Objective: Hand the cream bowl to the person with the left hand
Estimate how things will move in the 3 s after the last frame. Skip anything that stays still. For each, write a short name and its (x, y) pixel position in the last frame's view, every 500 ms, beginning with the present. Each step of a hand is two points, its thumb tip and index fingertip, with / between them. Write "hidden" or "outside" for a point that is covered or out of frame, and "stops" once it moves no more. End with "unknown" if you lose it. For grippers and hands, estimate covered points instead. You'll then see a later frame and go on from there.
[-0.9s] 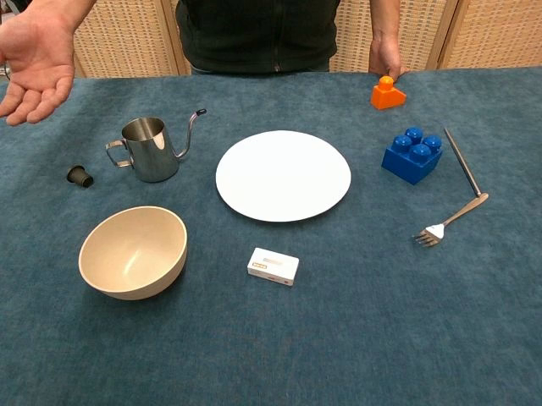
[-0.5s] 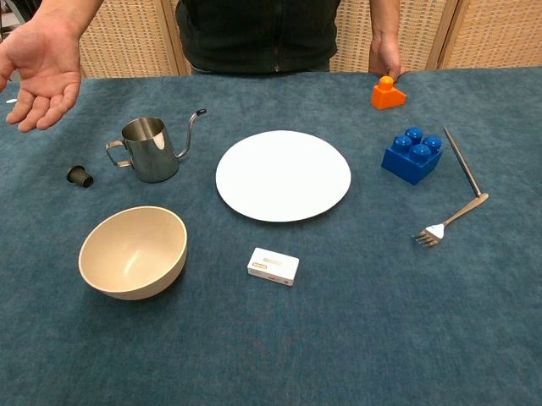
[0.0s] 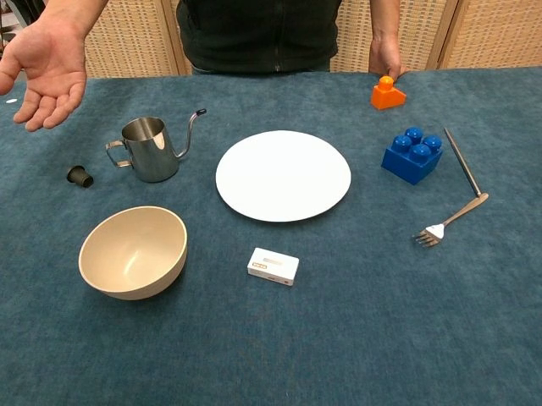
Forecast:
cream bowl: (133, 253) (133, 253) (122, 227) (65, 131) (2, 42) (5, 44) (12, 56)
five-fingered robot hand: outside outside (81, 271)/(95, 253) (65, 235)/(71, 223) outside outside outside
human hand on the left: (3, 90)/(18, 120) (5, 92)/(20, 121) (7, 94)/(22, 122) (7, 93)/(21, 121) (3, 83)/(11, 113) (0, 68)/(0, 103) (0, 64)/(0, 101)

